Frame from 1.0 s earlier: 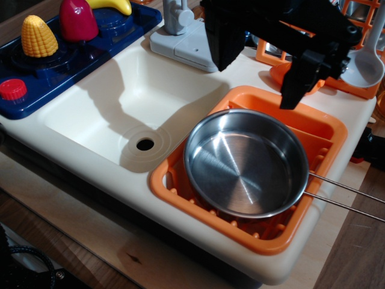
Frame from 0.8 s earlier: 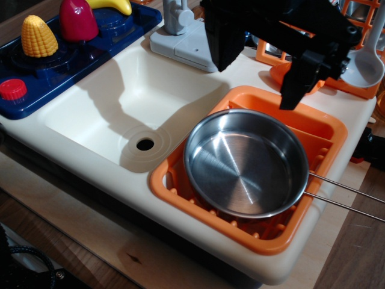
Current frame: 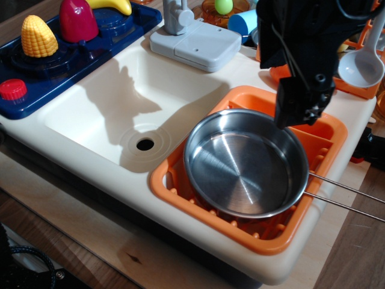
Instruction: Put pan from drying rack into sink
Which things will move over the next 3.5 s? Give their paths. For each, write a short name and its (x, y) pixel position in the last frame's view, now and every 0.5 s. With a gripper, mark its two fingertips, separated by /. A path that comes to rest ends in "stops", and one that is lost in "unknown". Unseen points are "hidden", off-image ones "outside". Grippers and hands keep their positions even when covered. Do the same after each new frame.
steel pan with wire handle: (248, 164) (248, 164) (248, 164) (248, 165) (247, 166) (194, 125) (108, 80) (97, 75)
black robot gripper: (264, 68)/(280, 128) (236, 82)/(243, 136) (238, 109)/(238, 162) (238, 128)/(236, 147) (245, 132)/(243, 140) (197, 88)/(194, 95) (114, 44)/(109, 49) (108, 42)/(102, 47)

